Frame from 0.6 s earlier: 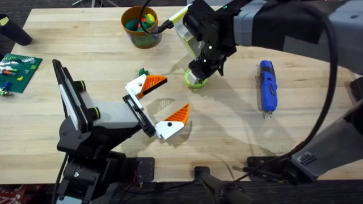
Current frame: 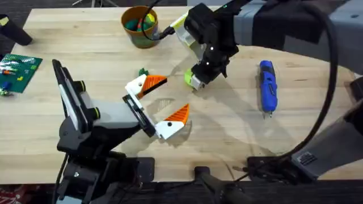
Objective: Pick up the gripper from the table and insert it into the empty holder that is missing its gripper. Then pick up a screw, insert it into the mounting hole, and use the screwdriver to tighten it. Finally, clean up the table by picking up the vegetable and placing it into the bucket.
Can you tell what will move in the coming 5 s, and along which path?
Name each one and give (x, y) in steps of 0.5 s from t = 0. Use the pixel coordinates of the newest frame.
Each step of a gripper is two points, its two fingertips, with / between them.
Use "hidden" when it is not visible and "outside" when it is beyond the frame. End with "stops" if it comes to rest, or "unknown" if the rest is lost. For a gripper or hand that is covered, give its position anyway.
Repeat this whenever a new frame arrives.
small black screw: hidden hidden hidden hidden hidden hidden hidden (196, 83) (197, 75) (195, 53) (183, 45)
robot's right gripper: (201, 84)/(207, 78) (199, 82)/(205, 76) (199, 82)/(205, 76) (199, 82)/(205, 76) (199, 82)/(205, 76) (199, 82)/(205, 77) (201, 80)/(203, 78) (202, 79)/(202, 79) (202, 76)/(202, 76) (200, 42)/(200, 42) (178, 45)/(178, 45)

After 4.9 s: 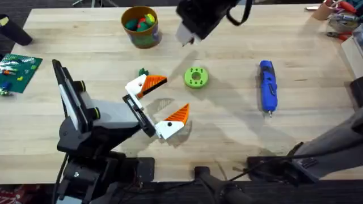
robot's right gripper: (185, 39)/(185, 39) (156, 66)/(156, 66) (139, 83)/(139, 83) (138, 79)/(138, 79) (135, 69)/(135, 69) (142, 72)/(142, 72) (142, 74)/(142, 74) (141, 75)/(141, 75) (141, 75)/(141, 75) stops

